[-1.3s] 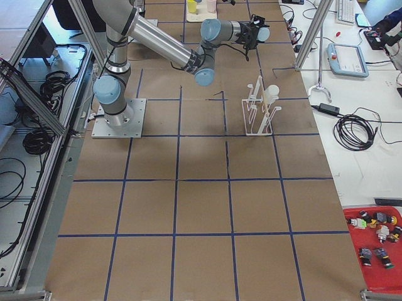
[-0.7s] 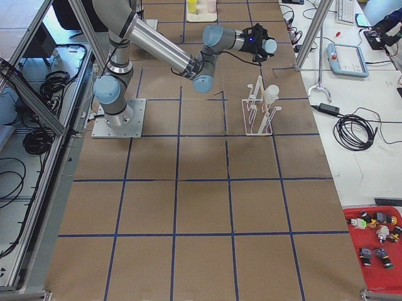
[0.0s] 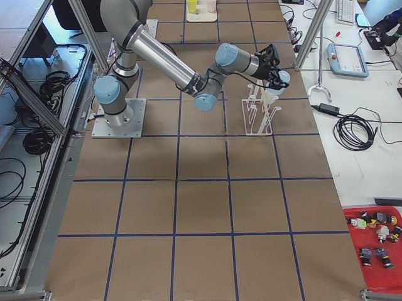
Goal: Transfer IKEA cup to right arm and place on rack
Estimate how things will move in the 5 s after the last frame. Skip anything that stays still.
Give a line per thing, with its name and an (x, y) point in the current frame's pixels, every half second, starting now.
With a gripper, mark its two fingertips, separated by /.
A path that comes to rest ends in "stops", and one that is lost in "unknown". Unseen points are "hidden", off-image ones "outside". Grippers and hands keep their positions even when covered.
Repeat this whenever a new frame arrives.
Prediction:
light blue cup: (280, 82) (283, 88) (286, 95) (289, 100) (285, 102) (281, 103) (281, 103) (280, 105) (278, 109) (276, 113) (276, 113)
robot's right gripper: (284, 74)/(288, 85) (292, 88)/(297, 97) (294, 92)/(299, 102) (294, 93)/(299, 102) (287, 96)/(292, 106) (286, 96)/(291, 106) (286, 95)/(290, 105) (284, 94)/(289, 107) (283, 93)/(289, 107) (285, 85)/(291, 99) (282, 70)/(289, 84)

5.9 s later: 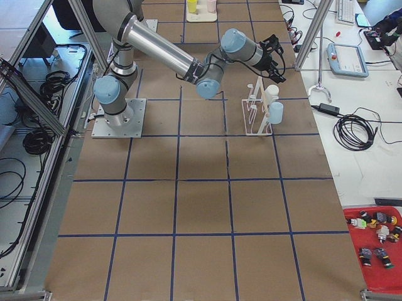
robot's right gripper: (277, 66)/(284, 80) (268, 63)/(273, 78) (265, 62)/(269, 77) (265, 62)/(269, 77) (259, 58)/(263, 72) (254, 55)/(258, 70) (244, 53)/(247, 68) (236, 50)/(238, 65) (222, 47)/(225, 61) (215, 45)/(218, 59) (210, 44)/(213, 57)

